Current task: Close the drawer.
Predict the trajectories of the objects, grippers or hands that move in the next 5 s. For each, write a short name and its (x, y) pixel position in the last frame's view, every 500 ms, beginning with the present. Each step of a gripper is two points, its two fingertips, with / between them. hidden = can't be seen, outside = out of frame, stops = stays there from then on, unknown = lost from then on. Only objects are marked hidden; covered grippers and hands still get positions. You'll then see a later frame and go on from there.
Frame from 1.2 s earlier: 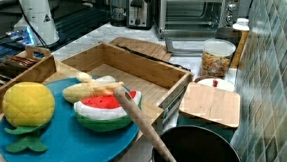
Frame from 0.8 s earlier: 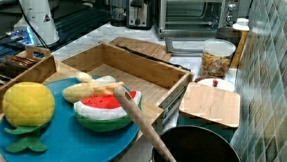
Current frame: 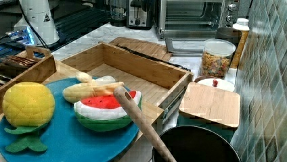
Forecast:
wooden drawer with black handle: (126, 77) (126, 77) (126, 77) (126, 77) (125, 77) (124, 78) (119, 81) (102, 93) (85, 105) (81, 108) (78, 111)
black robot gripper: (145, 11)/(147, 11) (148, 26)/(151, 25) (152, 41)/(155, 40) (151, 49)/(154, 49) (148, 54)/(151, 54) (145, 59)/(147, 58) (140, 61)/(143, 61) (126, 71)/(129, 70) (113, 80)/(116, 79) (108, 81)/(111, 80) (105, 82)/(109, 81)

